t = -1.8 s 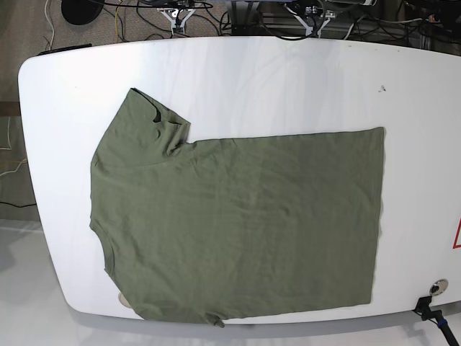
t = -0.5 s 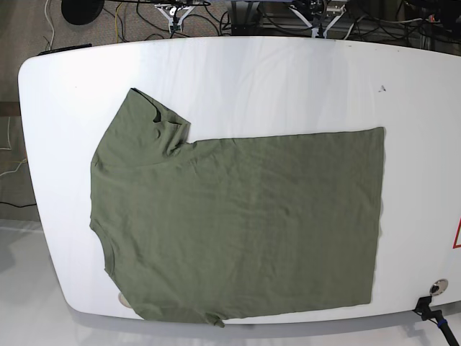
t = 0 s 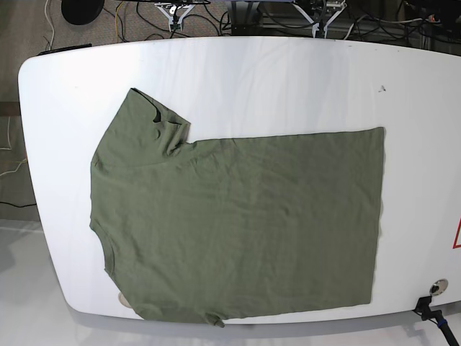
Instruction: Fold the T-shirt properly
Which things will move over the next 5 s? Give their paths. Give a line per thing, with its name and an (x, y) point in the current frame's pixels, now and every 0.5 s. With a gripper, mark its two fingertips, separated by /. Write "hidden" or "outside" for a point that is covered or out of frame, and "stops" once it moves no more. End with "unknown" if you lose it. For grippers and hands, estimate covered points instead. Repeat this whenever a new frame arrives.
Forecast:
robot's left gripper: (314, 16)/(313, 16) (314, 18)/(313, 18) (314, 17)/(313, 17) (314, 19)/(314, 19) (314, 18)/(314, 18) (313, 19)/(312, 19) (316, 10)/(315, 10) (331, 10)/(330, 10) (346, 22)/(346, 22) (363, 57)/(362, 57) (372, 97)/(365, 96)
robot's right gripper: (182, 3)/(182, 3) (183, 0)/(183, 0) outside outside outside outside outside outside outside (144, 11)/(144, 11) (122, 72)/(122, 72)

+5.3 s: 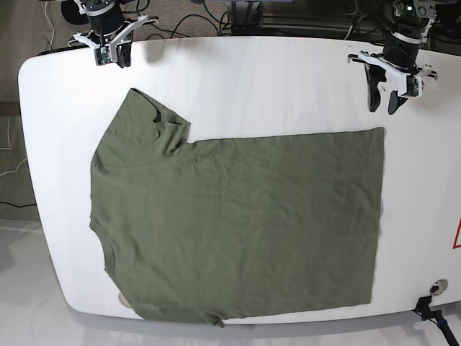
robot's left gripper: (393, 115)/(377, 113) (403, 140)/(383, 139) (400, 150)/(392, 150) (391, 145)/(381, 146) (395, 138)/(384, 140) (393, 141)/(383, 142) (394, 142)/(383, 144) (389, 144)/(381, 145) (383, 145)/(383, 145) stops
robot's right gripper: (128, 67)/(125, 68) (127, 83)/(110, 85) (120, 94)/(103, 96) (125, 94)/(108, 96) (124, 96)/(108, 97) (122, 103)/(106, 105) (120, 115)/(105, 114) (120, 116)/(106, 115) (124, 112)/(109, 112) (124, 118)/(110, 117) (116, 121)/(115, 121)

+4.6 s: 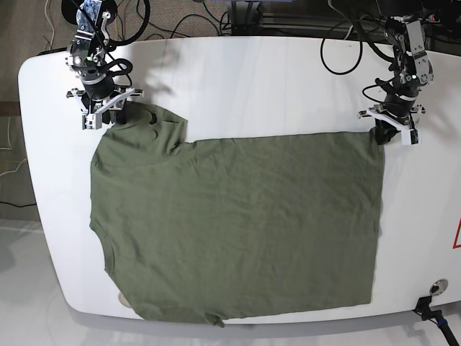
olive green T-shirt: (230, 218) (232, 212) (233, 207) stops
robot's left gripper: (383, 144)/(383, 144) (383, 139)/(383, 139) (384, 113)/(384, 113) (381, 101)/(381, 101) (396, 102)/(384, 101) (413, 96)/(387, 92) (414, 111)/(389, 110) (406, 112)/(382, 111) (405, 112)/(381, 111) (406, 115)/(382, 114) (407, 122)/(383, 122)
robot's right gripper: (123, 119)/(113, 118) (110, 115)/(110, 115) (81, 80)/(80, 80) (95, 88)/(94, 88) (109, 86)/(108, 86) (124, 88)/(104, 89) (120, 106)/(100, 105) (106, 97)/(88, 93) (117, 100)/(102, 95) (132, 108)/(116, 105) (132, 111)/(127, 109)

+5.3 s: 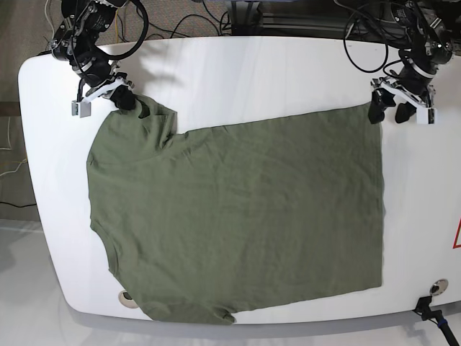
olive green T-shirt: (233, 205) (233, 205) (233, 205) (232, 204) (232, 202) (236, 183) (238, 175) (239, 188) (241, 199) (243, 207) (245, 210)
robot's left gripper: (400, 125)/(378, 125) (382, 124)/(362, 125) (363, 126)/(343, 127) (352, 133)/(352, 133) (359, 126)/(358, 126) (363, 95)/(362, 95) (370, 124)/(370, 124) (359, 150)/(358, 150) (364, 171)/(363, 171) (378, 196)/(378, 196) (383, 194)/(382, 194)
robot's right gripper: (130, 109)/(129, 109) (128, 108)/(128, 108) (128, 107)/(128, 107) (128, 107)/(127, 107) (112, 103)/(111, 103) (115, 73)/(115, 73) (106, 100)/(105, 100) (113, 147)/(112, 147) (114, 183)/(114, 183) (117, 200)/(117, 200) (122, 200)/(121, 200)

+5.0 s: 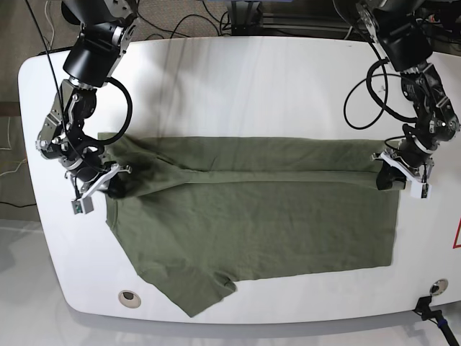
olive green T-shirt: (245, 210) (245, 209) (244, 209) (244, 209) (244, 209) (244, 209) (245, 208) (247, 205) (249, 177) (253, 149) (246, 143)
robot's left gripper: (383, 194)/(382, 194) (420, 196)/(390, 192) (410, 176)/(376, 166) (409, 174)/(376, 164) (404, 160)/(373, 154) (412, 159)/(382, 157) (401, 160)/(391, 159) (396, 150)/(395, 150) (394, 113)/(393, 113) (395, 80)/(394, 80) (395, 82)/(394, 81)
robot's right gripper: (122, 200)/(121, 200) (116, 189)/(88, 192) (118, 153)/(92, 156) (117, 145)/(96, 146) (108, 145)/(107, 145) (115, 146)/(114, 146) (115, 146)/(114, 146) (115, 138)/(114, 138) (120, 96)/(119, 96) (120, 67)/(119, 67) (102, 67)/(101, 67)

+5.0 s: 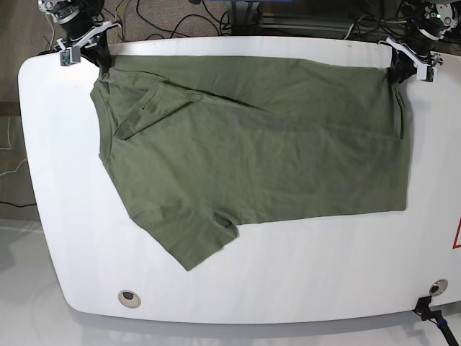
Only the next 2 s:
robot's left gripper: (395, 82)/(394, 81) (395, 77)/(395, 77) (408, 84)/(382, 76) (427, 110)/(399, 101) (424, 140)/(394, 133)
robot's right gripper: (102, 67)/(101, 67) (92, 68)/(91, 68) (100, 66)/(92, 67) (93, 76)/(83, 78) (119, 120)/(109, 124)

